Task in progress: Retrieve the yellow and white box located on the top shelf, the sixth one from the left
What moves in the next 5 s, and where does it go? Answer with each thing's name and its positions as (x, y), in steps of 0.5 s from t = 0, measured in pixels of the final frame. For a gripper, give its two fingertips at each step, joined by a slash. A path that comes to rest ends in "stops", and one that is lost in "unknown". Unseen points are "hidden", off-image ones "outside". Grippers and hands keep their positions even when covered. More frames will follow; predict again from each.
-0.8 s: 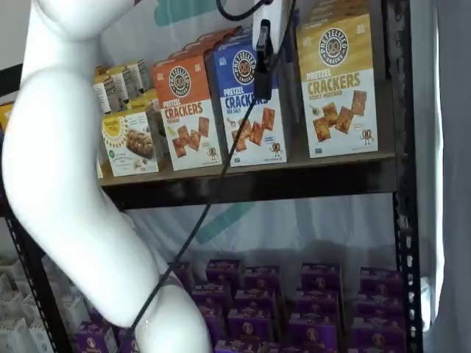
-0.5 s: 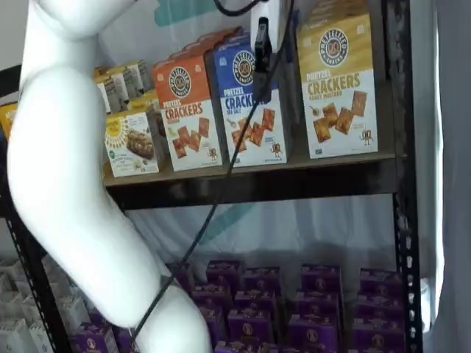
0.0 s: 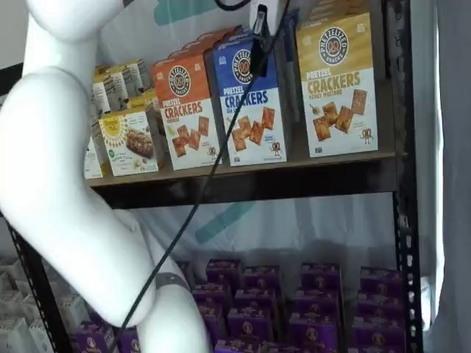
gripper: (259, 72)/(271, 39) (281, 50)/(289, 7) (298, 47)/(303, 5) (310, 54)/(312, 17) (317, 58)/(318, 23) (317, 57)/(319, 29) (318, 58)/(320, 34) (316, 59)/(318, 39) (316, 58)/(318, 40) (317, 55)/(318, 41) (313, 50)/(314, 36)

